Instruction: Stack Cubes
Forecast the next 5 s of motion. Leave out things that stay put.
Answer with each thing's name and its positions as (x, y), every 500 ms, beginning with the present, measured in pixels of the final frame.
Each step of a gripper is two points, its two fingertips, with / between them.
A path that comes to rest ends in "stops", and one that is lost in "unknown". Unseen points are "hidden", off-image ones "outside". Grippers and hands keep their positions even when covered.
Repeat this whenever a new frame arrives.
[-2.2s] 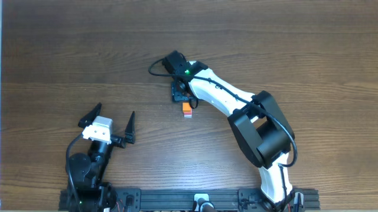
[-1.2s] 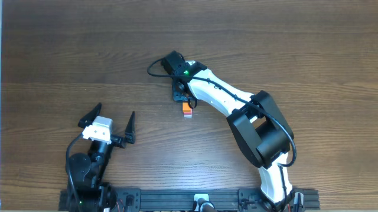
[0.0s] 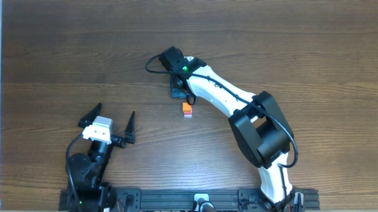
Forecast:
robot's right gripper: (183, 91)/(189, 90) (183, 82)/(186, 82) (188, 90)/(192, 90) (187, 98)/(191, 98) (186, 102)/(189, 102) (184, 102)/(188, 102) (184, 102)/(188, 102) (183, 102)/(189, 102) (174, 103)/(198, 102) (174, 103)/(198, 102) (181, 104)/(193, 103)

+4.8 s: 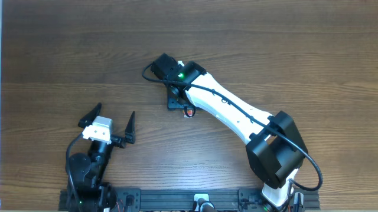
robot's right gripper: (177, 103)/(196, 103) (182, 103)/(192, 103) (183, 104)/(191, 103) (180, 104)/(193, 103) (170, 101)/(198, 99) (180, 75)/(209, 73) (180, 83)/(204, 78) (178, 84)/(200, 78) (183, 82)/(196, 80) (186, 81)/(192, 80) (187, 78)/(189, 78)

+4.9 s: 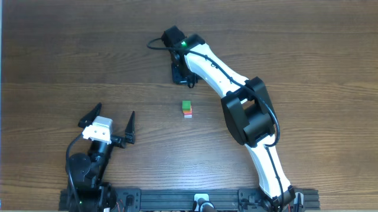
robot's right gripper: (188, 80)/(189, 80) (189, 74)/(192, 74) (182, 78)/(185, 77) (188, 99)/(192, 99) (184, 102)/(188, 101) (182, 104)/(186, 104) (185, 103)/(188, 103) (186, 104)/(189, 103) (185, 103)/(189, 103) (184, 104)/(191, 104) (182, 104)/(192, 104)

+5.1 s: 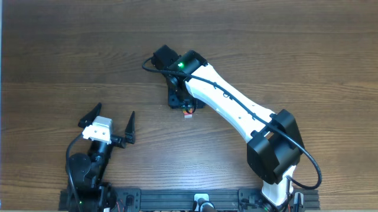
robot's right gripper: (180, 104)/(194, 104) (175, 80)/(204, 79) (246, 51)/(275, 53) (277, 42)/(311, 49) (277, 88)/(312, 93) (269, 109)/(302, 110) (267, 106)/(299, 107) (259, 107)/(290, 106) (256, 108)/(288, 105) (251, 110)/(283, 104) (251, 110)/(283, 105)

